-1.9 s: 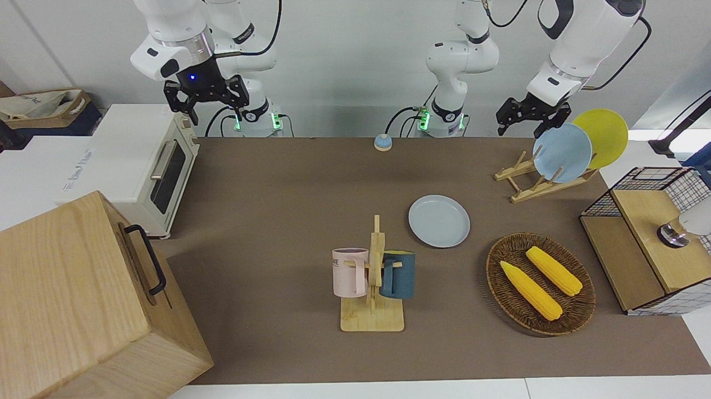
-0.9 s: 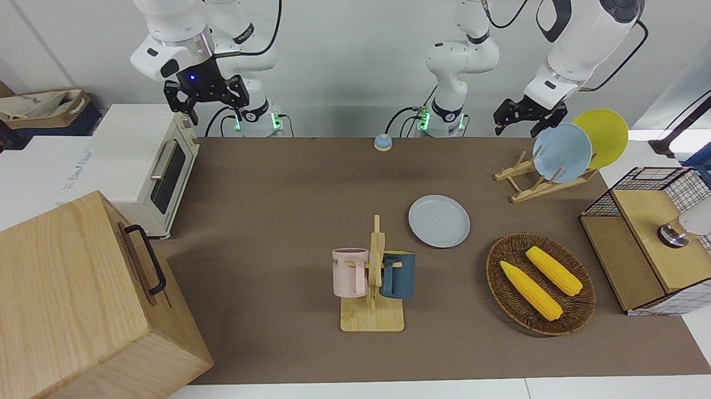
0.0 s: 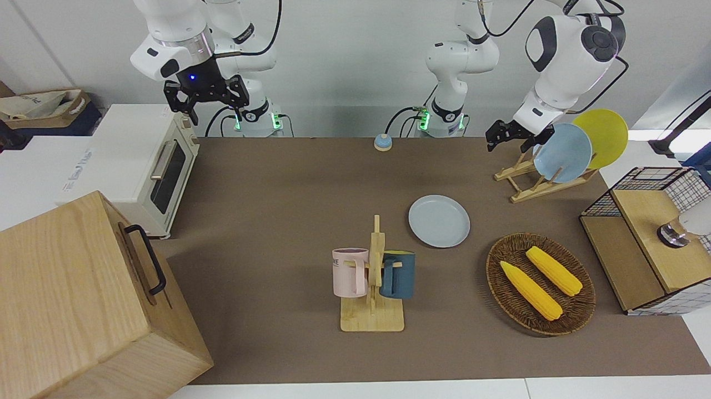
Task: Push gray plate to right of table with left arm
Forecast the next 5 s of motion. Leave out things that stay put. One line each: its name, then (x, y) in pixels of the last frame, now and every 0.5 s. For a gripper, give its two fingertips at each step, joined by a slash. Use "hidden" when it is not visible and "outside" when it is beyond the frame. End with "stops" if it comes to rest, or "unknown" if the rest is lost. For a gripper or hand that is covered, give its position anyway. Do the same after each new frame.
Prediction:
gray plate: (439, 221) (439, 221) (439, 221) (439, 221) (439, 221) (439, 221) (439, 221) (439, 220) (438, 219) (436, 219) (409, 217)
robot's left gripper: (491, 149)/(521, 150) (486, 161)/(516, 160) (482, 172)/(510, 170) (472, 186)/(499, 182) (464, 198)/(489, 193) (457, 207)/(481, 202) (452, 212)/(476, 207) (455, 213)/(470, 210) (460, 213)/(462, 212) (459, 213)/(460, 212) (432, 209)/(433, 209)

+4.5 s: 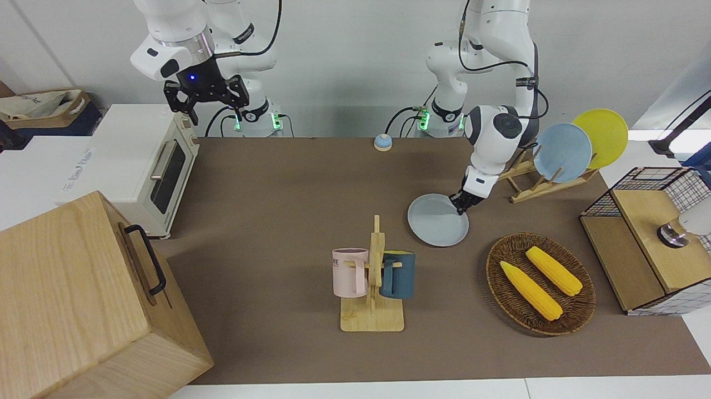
gray plate: (438, 219) (411, 217) (384, 215) (357, 214) (333, 212) (314, 210) (299, 207) (289, 205) (283, 204) stops
robot's left gripper: (460, 213)/(461, 212) (434, 210)/(435, 209) (406, 204)/(407, 204) (378, 201)/(379, 201) (353, 200)/(354, 199) (337, 201)/(338, 201) (321, 197)/(322, 196) (309, 193)/(310, 193) (303, 196)/(314, 192) (300, 198)/(324, 188) (327, 198)/(352, 187)

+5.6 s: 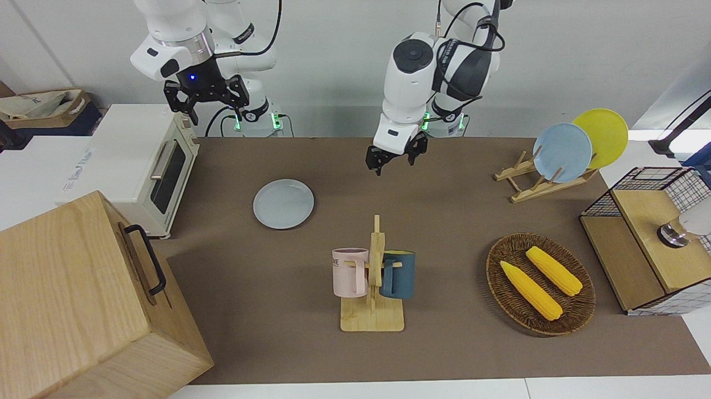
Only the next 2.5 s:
robot's left gripper: (382, 172)/(412, 163) (438, 159)/(471, 152) (481, 158)/(513, 151) (509, 162)/(540, 156) (496, 165)/(529, 162) (491, 162)/(524, 162)

